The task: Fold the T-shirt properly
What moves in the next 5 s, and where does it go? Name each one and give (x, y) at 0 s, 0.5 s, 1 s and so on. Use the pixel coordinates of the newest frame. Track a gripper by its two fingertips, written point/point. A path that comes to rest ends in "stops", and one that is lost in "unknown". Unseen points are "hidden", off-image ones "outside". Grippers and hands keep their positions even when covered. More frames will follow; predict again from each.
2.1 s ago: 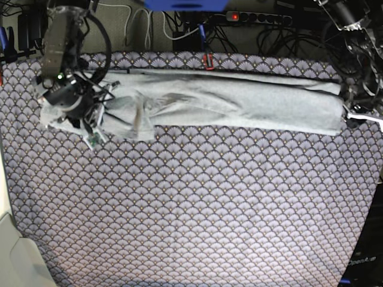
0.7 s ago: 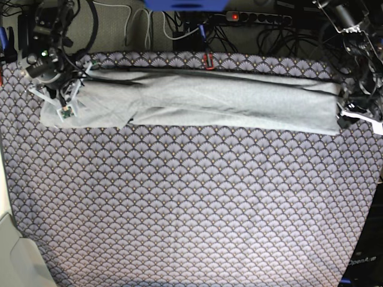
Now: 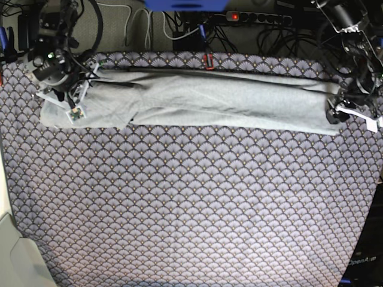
grey T-shirt with black lettering: (191, 102) (191, 102) (191, 102) (179, 102) (160, 102) (156, 102) (151, 102) stops
robot's left gripper: (344, 113)/(329, 122) (335, 114)/(319, 121) (328, 112)/(325, 114) (312, 129)/(310, 130) (216, 128)/(214, 128) (189, 118)/(187, 117) (181, 123)/(177, 121) (199, 134)/(171, 123) (264, 128)/(238, 123) (273, 127)/(248, 123) (286, 128)/(261, 126)
robot's right gripper: (84, 92)/(82, 93) (84, 92)/(82, 93) (84, 92)/(82, 93) (84, 92)/(82, 93) (84, 93)/(82, 94) (84, 93)/(82, 93) (84, 93)/(82, 93) (79, 94)/(77, 95) (66, 99)/(58, 102) (63, 109)/(47, 116) (30, 109)/(15, 110)

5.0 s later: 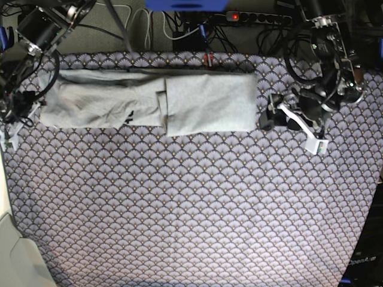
grey T-shirt with black lettering: (150, 102) (150, 102) (150, 102) (150, 102) (150, 102) (151, 102) (152, 102) (153, 102) (160, 102) (168, 102) (178, 102)
robot's left gripper: (286, 128)/(261, 126) (285, 130)/(260, 128) (284, 130)/(258, 128) (284, 130)/(259, 127) (285, 128)/(259, 126) (284, 125)/(259, 123) (284, 126)/(259, 123) (284, 125)/(259, 123) (292, 126)/(267, 125) (308, 124)/(284, 125) (309, 123)/(284, 123)
robot's right gripper: (30, 109)/(15, 110) (41, 104)/(26, 105) (38, 120)/(22, 121) (44, 115)/(23, 116) (58, 102)/(38, 103) (61, 99)/(41, 100) (70, 104)/(52, 104) (64, 102)/(62, 102) (60, 106)/(58, 106) (98, 101)/(96, 102) (129, 110)/(127, 111)

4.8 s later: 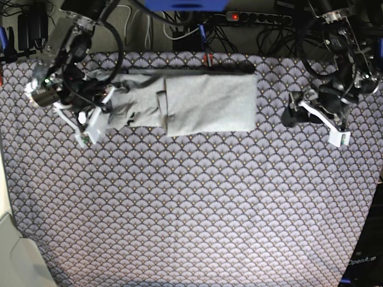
grey T-shirt with black lettering: (174, 102) (183, 103) (192, 104) (198, 104) (201, 105) (202, 105) (202, 104) (202, 103) stops
robot's left gripper: (308, 122)/(284, 123) (331, 121)/(307, 125) (336, 115)/(314, 121) (336, 115)/(313, 121) (336, 116)/(313, 122) (360, 122)/(336, 126) (356, 118)/(333, 122) (356, 118)/(333, 122) (356, 119)/(333, 122) (356, 118)/(333, 122) (347, 124)/(323, 128)
robot's right gripper: (109, 108)/(107, 109) (142, 110)/(139, 111) (175, 120)/(173, 121) (196, 117)/(194, 119) (211, 116)/(210, 118) (244, 114)/(242, 116) (235, 103)/(234, 105) (240, 101)/(228, 114) (259, 102)/(250, 122) (218, 109)/(207, 127) (196, 102)/(192, 109)

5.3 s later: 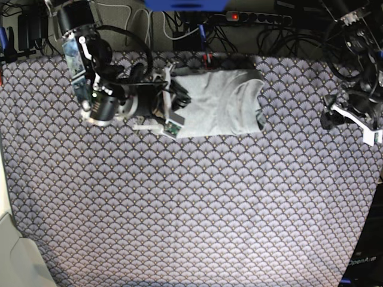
robot's left gripper: (344, 123)/(322, 126) (336, 121)/(332, 121) (344, 119)/(341, 120) (368, 93)/(365, 94) (367, 90)/(363, 91) (366, 89)/(363, 90) (337, 93)/(335, 94) (281, 86)/(280, 86) (257, 66)/(257, 66) (249, 76)/(249, 76) (241, 66)/(241, 66)
robot's right gripper: (187, 100)/(186, 101) (178, 95)/(177, 96) (215, 113)/(214, 115) (254, 102)/(254, 104) (248, 122)/(248, 123) (237, 121)/(236, 122) (213, 144)/(212, 145) (136, 134)/(135, 135) (131, 126)/(130, 127) (134, 119)/(133, 120) (133, 117)/(132, 118)

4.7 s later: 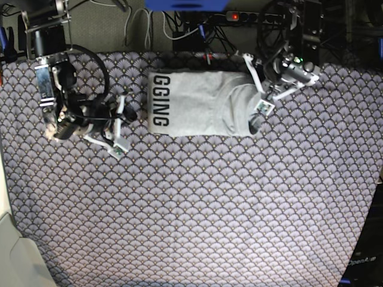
grey T-shirt with black lettering: (205, 103) (204, 103) (203, 104) (202, 104) (200, 107) (191, 117) (181, 126) (173, 130) stops
robot's left gripper: (250, 72)/(249, 72) (240, 68)/(240, 68) (233, 85)/(233, 85) (240, 76)/(240, 76) (239, 87)/(239, 87) (230, 109)/(230, 109) (219, 127)/(219, 127) (186, 154)/(186, 154) (195, 156)/(195, 156) (291, 138)/(290, 138) (322, 109)/(321, 109)
robot's right gripper: (134, 117)/(133, 117) (134, 117)/(133, 117) (134, 111)/(133, 112) (131, 111)/(130, 112) (132, 111)/(131, 112) (131, 112)/(130, 112) (127, 125)/(126, 125) (152, 101)/(151, 102) (133, 101)/(132, 102) (126, 156)/(125, 157) (162, 159)/(161, 160)

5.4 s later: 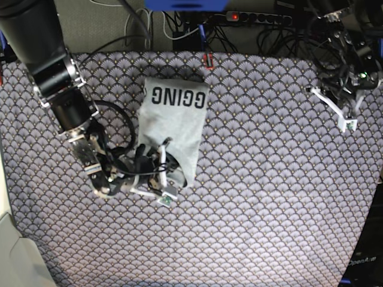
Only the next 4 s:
robot's left gripper: (321, 100)/(321, 100) (325, 105)/(325, 105) (333, 90)/(333, 90) (321, 55)/(321, 55) (303, 24)/(303, 24) outside outside outside (266, 1)/(266, 1)
robot's right gripper: (175, 162)/(175, 163) (155, 176)/(154, 177) (93, 146)/(92, 147) (114, 87)/(113, 88) (79, 54)/(78, 55) (54, 14)/(53, 14) (79, 6)/(79, 6) (106, 4)/(105, 5) (102, 6)/(101, 6)

